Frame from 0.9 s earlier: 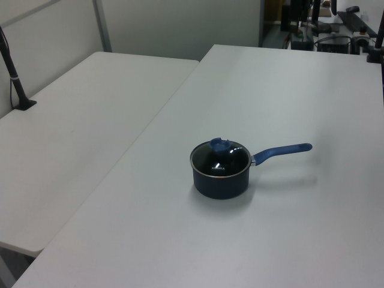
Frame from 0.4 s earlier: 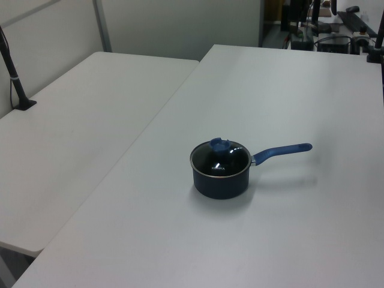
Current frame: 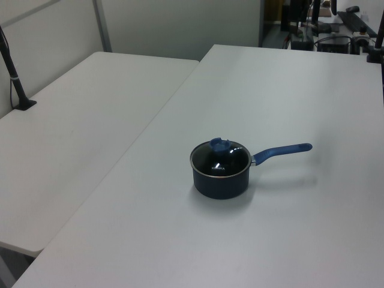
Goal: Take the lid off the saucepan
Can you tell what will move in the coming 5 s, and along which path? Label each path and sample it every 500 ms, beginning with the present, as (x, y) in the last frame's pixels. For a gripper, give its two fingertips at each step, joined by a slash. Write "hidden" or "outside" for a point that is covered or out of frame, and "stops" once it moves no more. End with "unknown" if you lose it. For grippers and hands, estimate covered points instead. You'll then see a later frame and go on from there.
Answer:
glass lid with blue knob: (220, 158) (220, 158) (220, 158) (220, 158) (220, 158) (220, 158) (220, 158) (219, 151) (233, 127) (260, 106) (273, 117)
gripper: (302, 22)/(294, 33) (299, 26)/(294, 37) (278, 56)/(275, 68) (246, 93)/(233, 105) (223, 122)/(209, 135) (223, 135)/(208, 150) (222, 147)/(210, 162) (219, 145)/(211, 154) (230, 121)/(222, 130) (260, 94)/(253, 103) (272, 107)/(267, 116)

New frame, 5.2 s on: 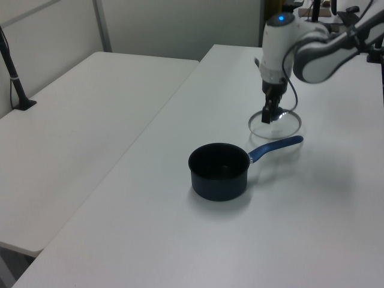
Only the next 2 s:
glass lid with blue knob: (275, 123) (280, 126) stops
gripper: (274, 114)/(269, 123) (280, 121)/(276, 130) (286, 114)/(278, 130) (278, 66)/(264, 79) (304, 25)/(286, 35)

